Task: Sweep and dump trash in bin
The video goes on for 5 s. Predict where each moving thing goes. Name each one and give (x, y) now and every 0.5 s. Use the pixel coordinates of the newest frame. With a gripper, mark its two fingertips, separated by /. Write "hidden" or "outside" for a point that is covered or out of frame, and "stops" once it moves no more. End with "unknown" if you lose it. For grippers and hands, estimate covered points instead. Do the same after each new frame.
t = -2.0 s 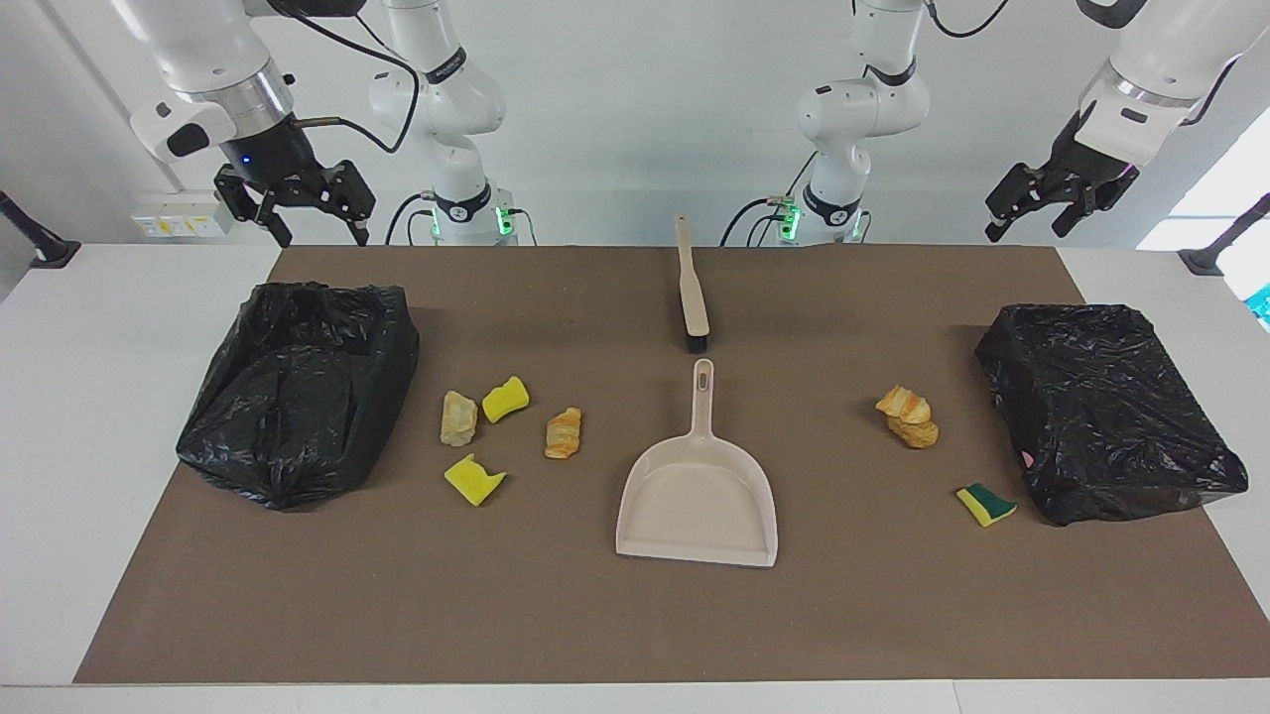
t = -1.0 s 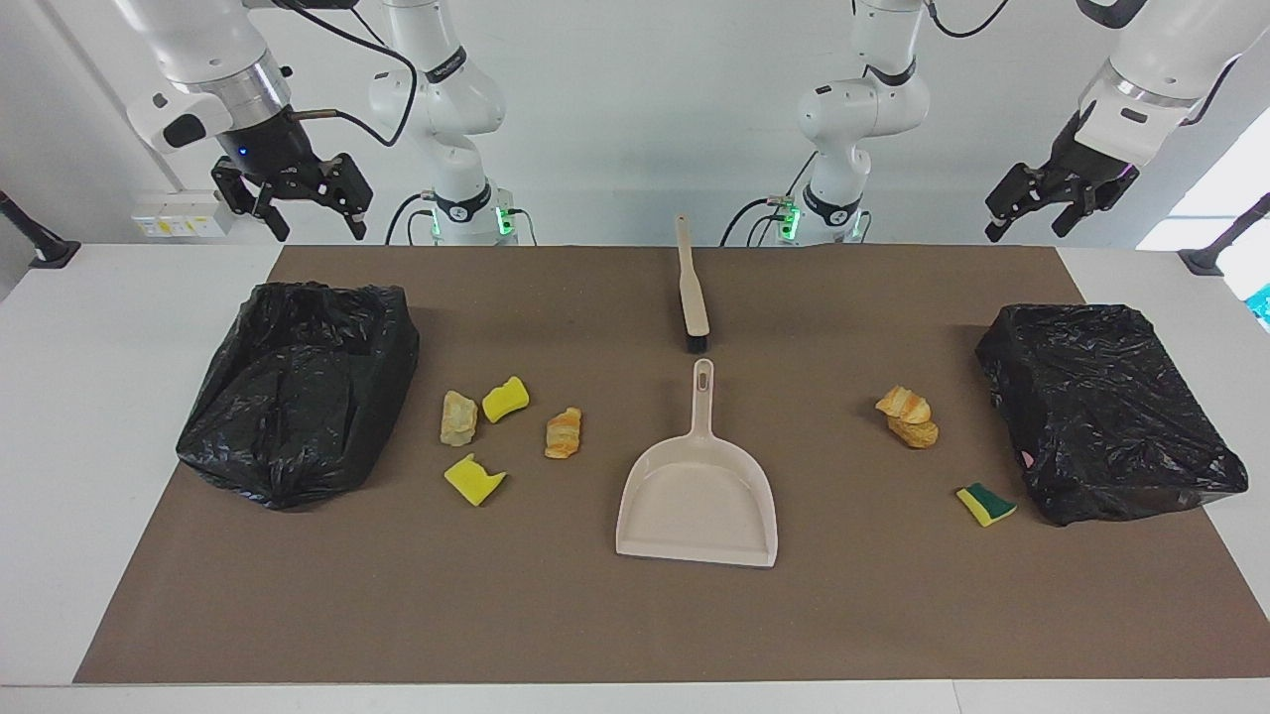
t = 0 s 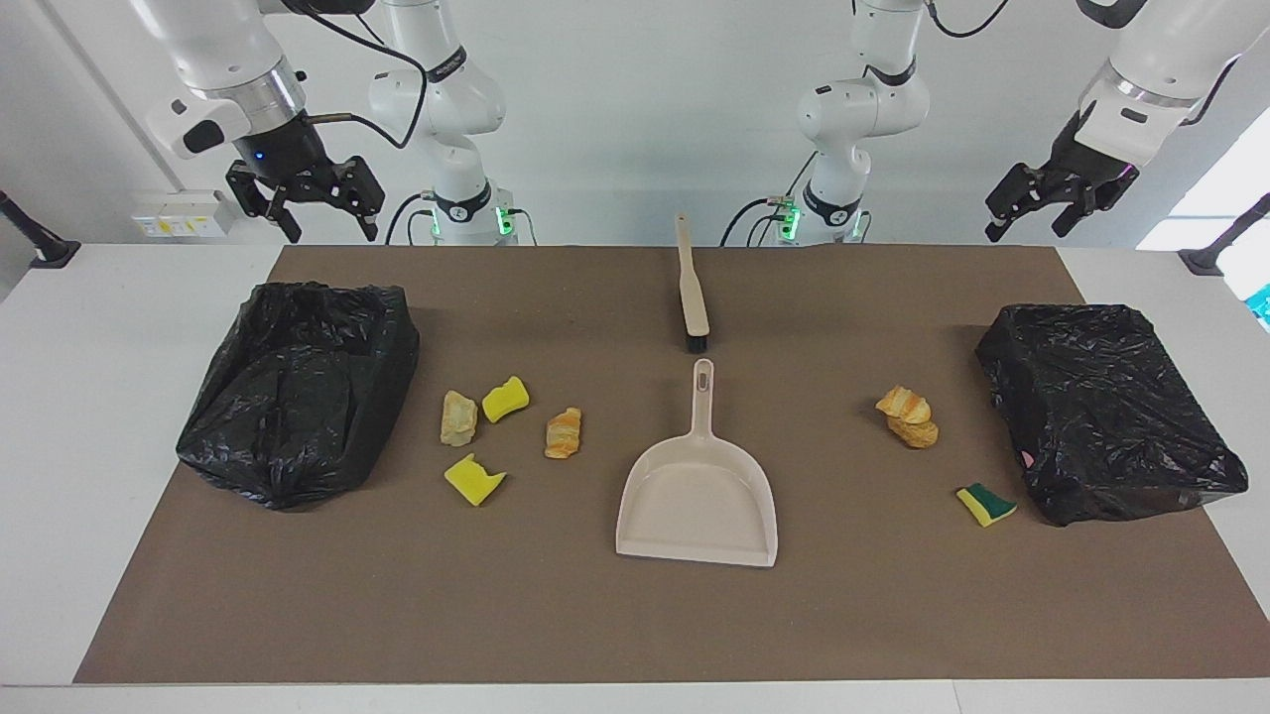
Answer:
robot's left gripper: (996, 236)/(1058, 231) (955, 231)/(1018, 228) (853, 212)/(914, 211) (783, 232)/(840, 230) (744, 235)/(799, 236) (701, 242)/(751, 244) (685, 243)/(732, 245) (677, 248)/(722, 250) (674, 253)/(720, 254) (726, 297)/(778, 295) (841, 303)/(898, 302)
robot's right gripper: (300, 238)/(371, 236) (300, 247)/(371, 246) (304, 252)/(374, 251) (308, 251)/(377, 250) (359, 282)/(428, 276) (421, 344)/(487, 335) (478, 383)/(539, 379) (485, 388)/(545, 384) (485, 388)/(545, 384) (485, 388)/(545, 384) (515, 379)/(575, 377)

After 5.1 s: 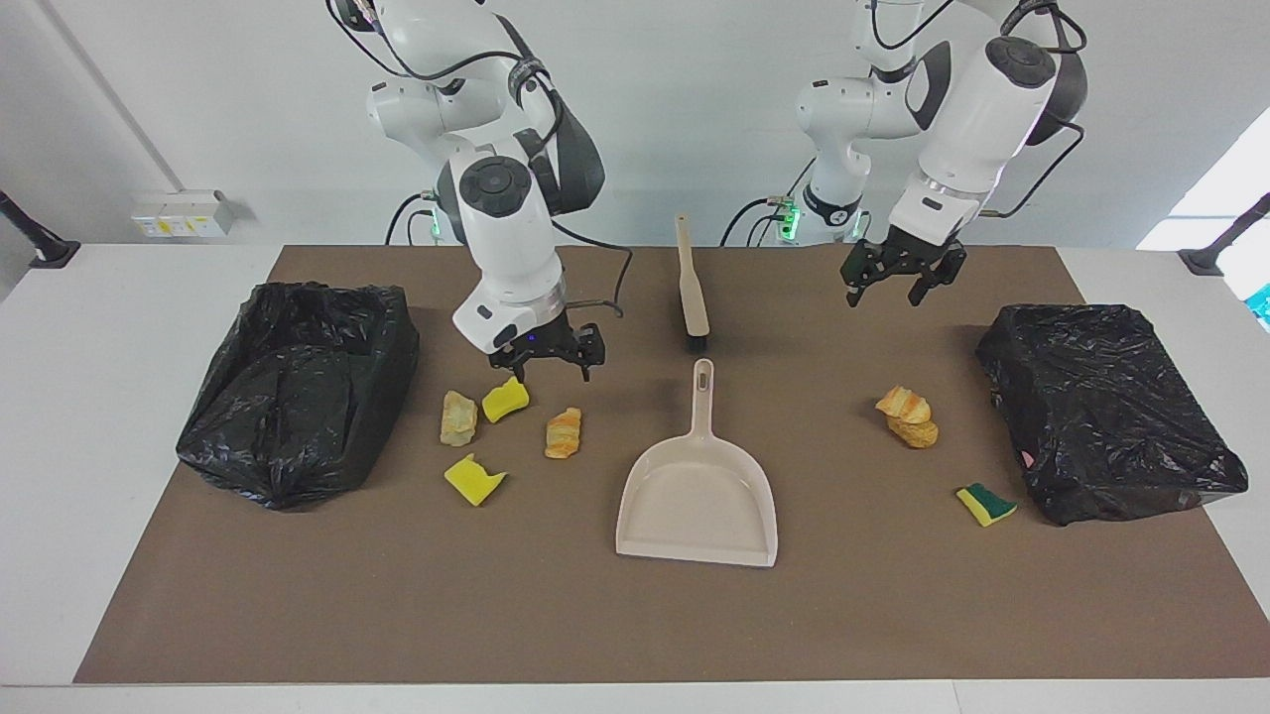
beige hand brush with black bristles: (690, 292) (690, 292) (690, 292) (690, 292) (690, 292) (691, 292) (704, 295) (749, 299) (845, 315) (949, 349) (970, 390)
robot's left gripper: (855, 303)/(913, 301) (853, 293)/(910, 292) (756, 275)/(810, 274) (683, 260)/(731, 260) (665, 249)/(711, 249) (675, 254)/(703, 254) (685, 255)/(698, 255) (734, 258)/(747, 257) (820, 254)/(834, 253) (927, 302)/(941, 300) (941, 349)/(954, 347)
robot's right gripper: (525, 378)/(586, 376) (557, 378)/(616, 378) (605, 385)/(662, 385) (619, 393)/(675, 393) (619, 393)/(675, 393) (619, 394)/(675, 394) (619, 394)/(675, 394) (638, 404)/(695, 403) (675, 408)/(718, 403) (685, 411)/(714, 407) (685, 412)/(704, 409)

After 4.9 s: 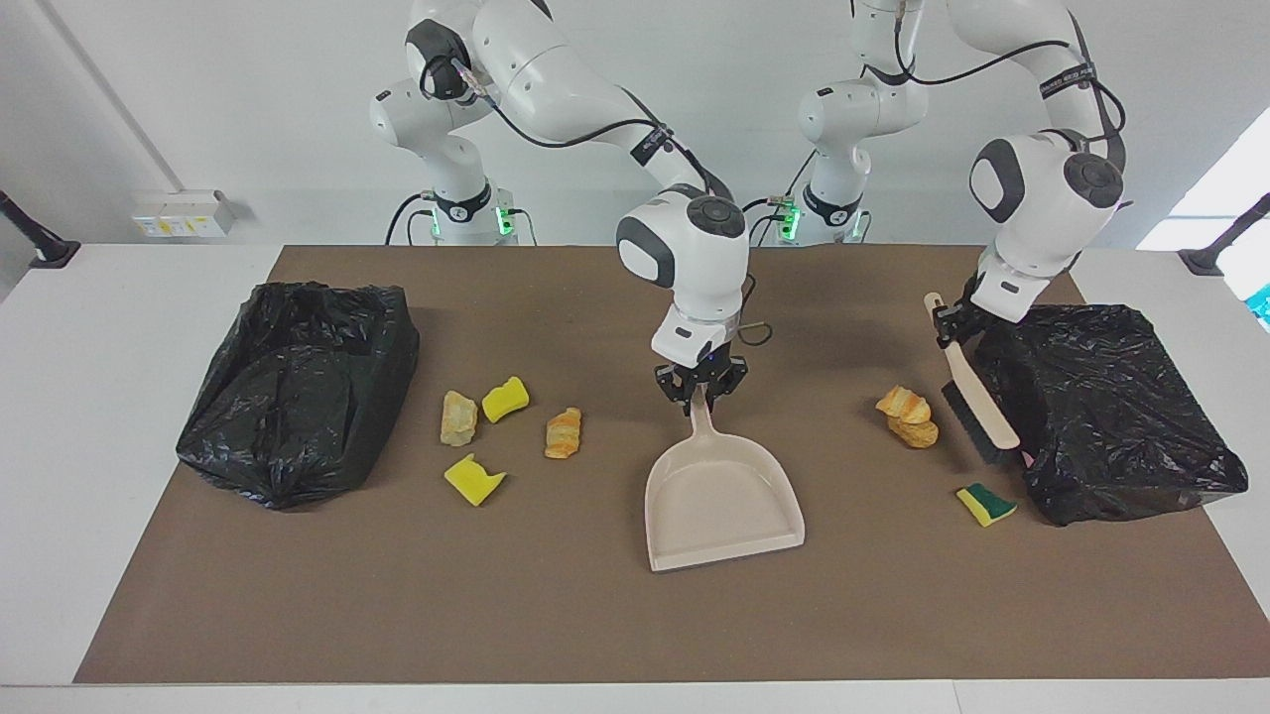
beige dustpan: (718, 490) (677, 476) (661, 451) (660, 421) (659, 404) stops
beige hand brush with black bristles: (974, 389) (933, 398) (850, 391) (915, 412) (993, 442) (955, 453) (859, 446) (844, 406) (851, 367) (813, 339) (773, 342)
striped croissant piece: (903, 405) (897, 405) (807, 368) (788, 359) (788, 359) (788, 359) (788, 359) (788, 359) (786, 360) (781, 361) (752, 374)
golden oval bread piece: (913, 430) (907, 430) (832, 434) (818, 437) (816, 438) (812, 438) (805, 437) (753, 416) (723, 399) stops
green and yellow sponge piece: (984, 504) (984, 504) (984, 504) (984, 504) (984, 504) (938, 496) (840, 483) (774, 471) (752, 468) stops
robot's left gripper: (943, 345)/(957, 343) (909, 354)/(922, 352) (821, 350)/(834, 347) (919, 357)/(933, 354) (976, 396)/(990, 392) (957, 415)/(971, 412) (852, 402)/(867, 401) (785, 352)/(800, 352) (857, 316)/(871, 313) (792, 292)/(804, 288) (740, 317)/(751, 313)
robot's right gripper: (687, 412)/(706, 410) (648, 394)/(668, 392) (599, 386)/(614, 376) (601, 373)/(607, 357) (589, 385)/(590, 368) stops

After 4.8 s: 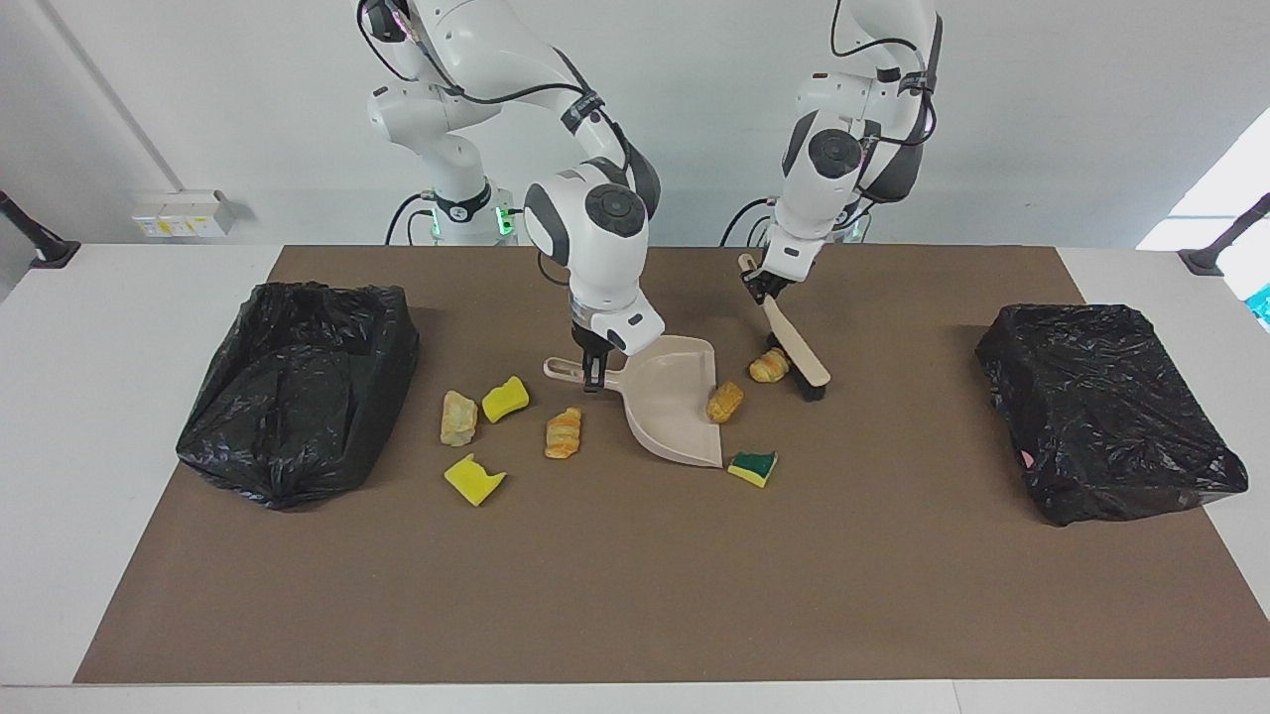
beige hand brush with black bristles: (788, 335) (753, 351) (745, 371) (805, 405) (807, 433) (752, 402) (742, 379) (788, 375) (807, 377) (733, 337) (720, 314)
striped croissant piece: (770, 365) (727, 388) (695, 405) (695, 405) (694, 404) (689, 401) (674, 393) (669, 398) stops
golden oval bread piece: (724, 401) (719, 421) (715, 436) (718, 436) (716, 435) (700, 427) (669, 423) (662, 429) stops
green and yellow sponge piece: (752, 468) (752, 468) (752, 468) (752, 468) (746, 465) (719, 448) (699, 431) (753, 438) (782, 444) (745, 460) (734, 464)
robot's left gripper: (758, 302)/(769, 298) (707, 325)/(719, 322) (736, 327)/(750, 328) (811, 358)/(825, 361) (811, 387)/(825, 391) (760, 350)/(774, 355) (755, 329)/(769, 334) (807, 324)/(823, 327) (800, 324)/(815, 326) (730, 297)/(743, 299) (719, 256)/(732, 259)

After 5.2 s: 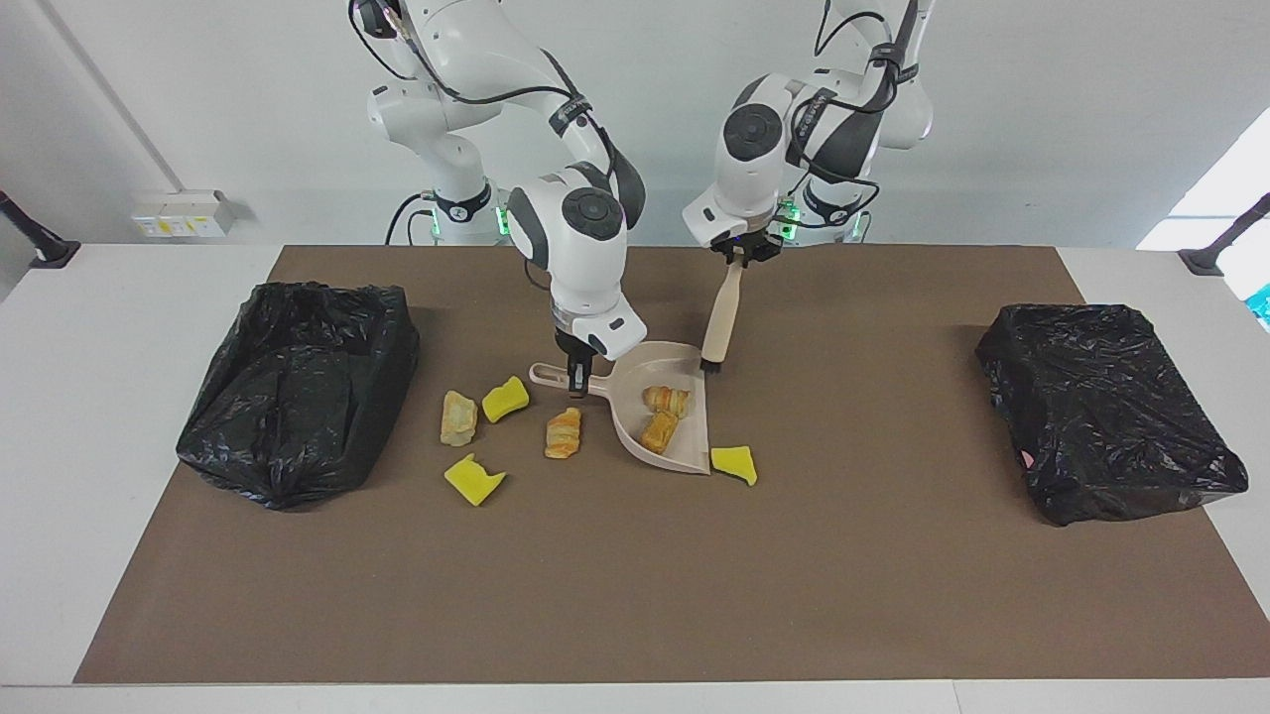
beige dustpan: (651, 405) (657, 407) (655, 404) (650, 398) (644, 397) (637, 397) (582, 384) (439, 372) (297, 359) (246, 349) (239, 340)
beige hand brush with black bristles: (724, 309) (789, 391) (777, 414) (735, 393) (745, 373) (765, 339) (739, 321) (723, 320) (706, 319) stops
striped croissant piece: (667, 401) (673, 401) (670, 398) (664, 392) (658, 391) (651, 391) (598, 376) (463, 364) (329, 351) (286, 348) (295, 347)
golden oval bread piece: (659, 432) (667, 432) (664, 430) (656, 424) (651, 423) (644, 424) (589, 414) (441, 402) (293, 391) (260, 388) (311, 392)
green and yellow sponge piece: (734, 464) (744, 464) (729, 453) (697, 424) (694, 422) (686, 422) (635, 406) (494, 396) (353, 387) (308, 386) (323, 379)
robot's left gripper: (729, 261)/(742, 264) (787, 342)/(801, 344) (780, 369)/(794, 372) (738, 344)/(752, 347) (751, 337)/(766, 340) (770, 289)/(785, 290) (719, 275)/(733, 274) (695, 268)/(708, 268) (693, 279)/(706, 279) (690, 279)/(704, 279) (696, 298)/(742, 291)
robot's right gripper: (576, 396)/(577, 380) (584, 399)/(584, 384) (584, 399)/(584, 383) (577, 393)/(577, 377) (573, 393)/(573, 377) (567, 395)/(568, 379) (497, 386)/(498, 368) (363, 372)/(367, 353) (192, 346)/(201, 328) (123, 324)/(133, 306) (145, 296)/(156, 279)

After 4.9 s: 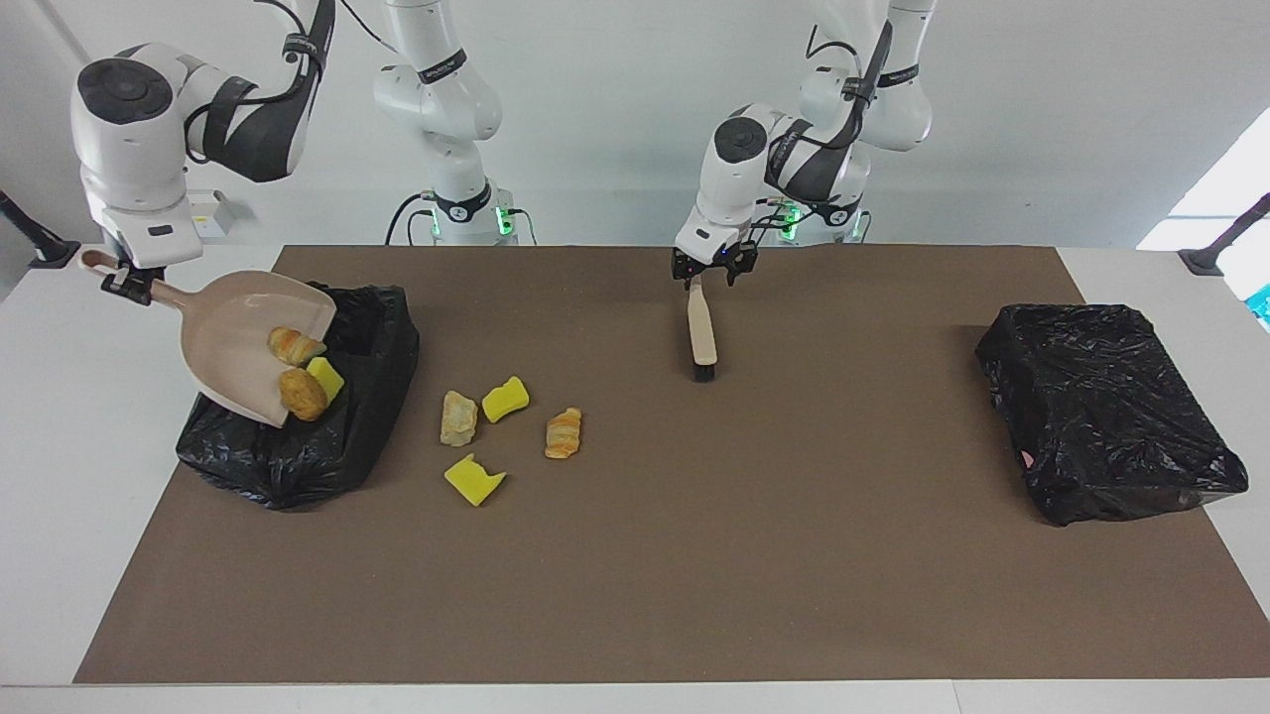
beige dustpan: (244, 339) (225, 343) (197, 351) (227, 372) (295, 392) (377, 412) (511, 439) (615, 461) (683, 494) (702, 490) (702, 490)
striped croissant piece: (296, 345) (292, 353) (297, 368) hidden hidden (288, 385) stops
golden oval bread piece: (302, 393) (339, 391) (337, 391) (337, 391) hidden hidden (337, 391) stops
robot's left gripper: (688, 288)/(727, 284) (738, 331)/(784, 322) (820, 346)/(869, 341) (896, 331)/(948, 331) (952, 269)/(1012, 269) (976, 242)/(1040, 242) stops
robot's right gripper: (140, 300)/(152, 283) (119, 296)/(132, 279) (85, 300)/(98, 283) (115, 313)/(134, 298) (209, 317)/(232, 305) (327, 321)/(351, 315) (488, 349)/(510, 346) (580, 374)/(601, 370) (649, 407)/(669, 405) (675, 413)/(700, 412) (635, 396)/(696, 394)

